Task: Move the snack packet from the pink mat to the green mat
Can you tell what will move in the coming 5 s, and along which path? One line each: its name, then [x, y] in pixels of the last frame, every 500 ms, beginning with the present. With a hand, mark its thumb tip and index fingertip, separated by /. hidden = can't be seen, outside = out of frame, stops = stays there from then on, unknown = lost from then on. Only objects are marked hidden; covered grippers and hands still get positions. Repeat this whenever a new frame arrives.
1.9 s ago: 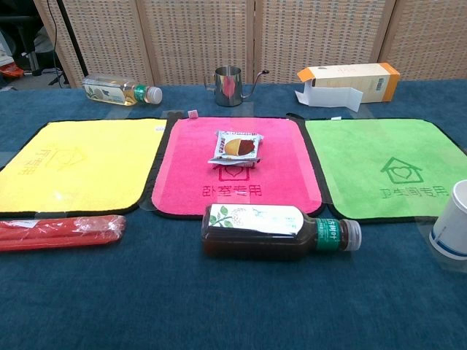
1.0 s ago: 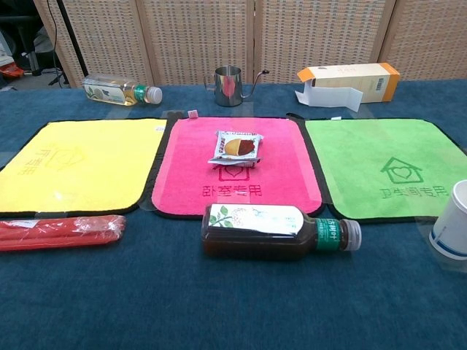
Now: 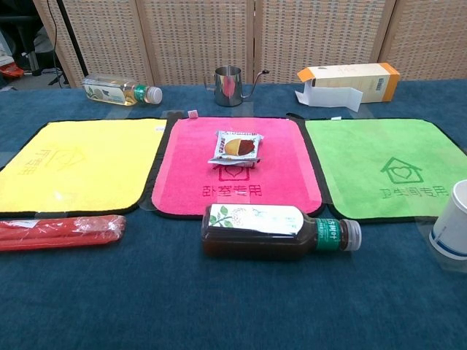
right robot hand: outside outside [435, 45]/[388, 16] [299, 79]/[245, 60] [246, 119]/[200, 103] [240, 137]/[198, 124] [235, 146]/[196, 136] [226, 147]/[188, 139] [231, 148]/[196, 140] [242, 148]/[209, 142] [254, 148]/[222, 141]

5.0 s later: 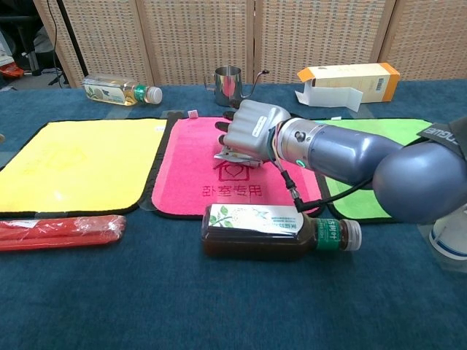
white snack packet: [244, 147] [263, 147] [279, 147] [297, 149] [312, 151] [313, 152] [313, 152] [313, 152] [313, 152] [326, 154] [354, 158]
right robot hand: [254, 148]/[222, 141] [274, 148]/[242, 140] [290, 147]/[260, 137] [311, 145]/[282, 133] [339, 145]/[308, 131] [362, 141]/[327, 124] [352, 137]/[313, 117] [317, 146]/[277, 125] [305, 156]/[271, 140] [325, 160]/[292, 143] [354, 157]/[322, 140]

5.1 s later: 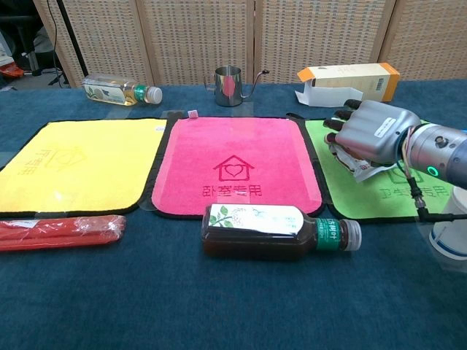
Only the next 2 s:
white snack packet: [360, 158] [373, 159] stops
right robot hand: [360, 156]/[328, 139] [377, 153]/[338, 132] [343, 124]/[304, 98] [389, 143]/[346, 62] [458, 166]/[423, 49]

